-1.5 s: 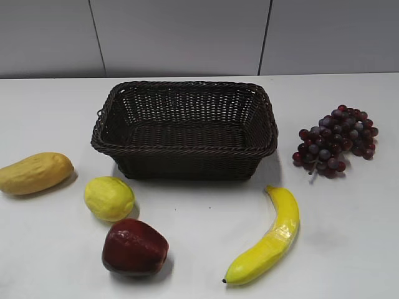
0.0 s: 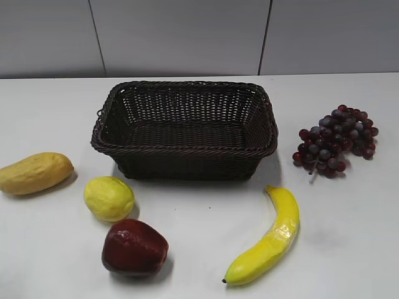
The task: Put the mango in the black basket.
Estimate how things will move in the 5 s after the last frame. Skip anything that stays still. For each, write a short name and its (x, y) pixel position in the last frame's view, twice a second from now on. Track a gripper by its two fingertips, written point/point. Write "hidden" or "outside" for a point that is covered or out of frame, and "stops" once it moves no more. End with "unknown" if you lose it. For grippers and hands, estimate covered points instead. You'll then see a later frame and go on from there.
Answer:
yellow-orange mango: (36, 173) (36, 173) (36, 173) (36, 173) (36, 173) (37, 169) (26, 123) (115, 39) (182, 92) (196, 127) (190, 131)
robot's left gripper: outside outside outside (25, 145)/(23, 175) (36, 162)/(34, 189) (39, 160)/(37, 185) (22, 114)/(19, 141) (107, 25)/(103, 57) (183, 85)/(177, 113) (191, 109)/(185, 140) (159, 63)/(168, 94)

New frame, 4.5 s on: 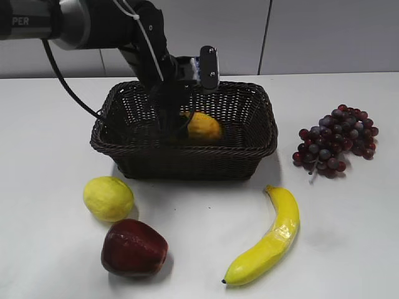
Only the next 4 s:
robot's left gripper: (191, 109)/(185, 140) (154, 60)/(164, 90) (6, 53)/(37, 66) outside outside stops

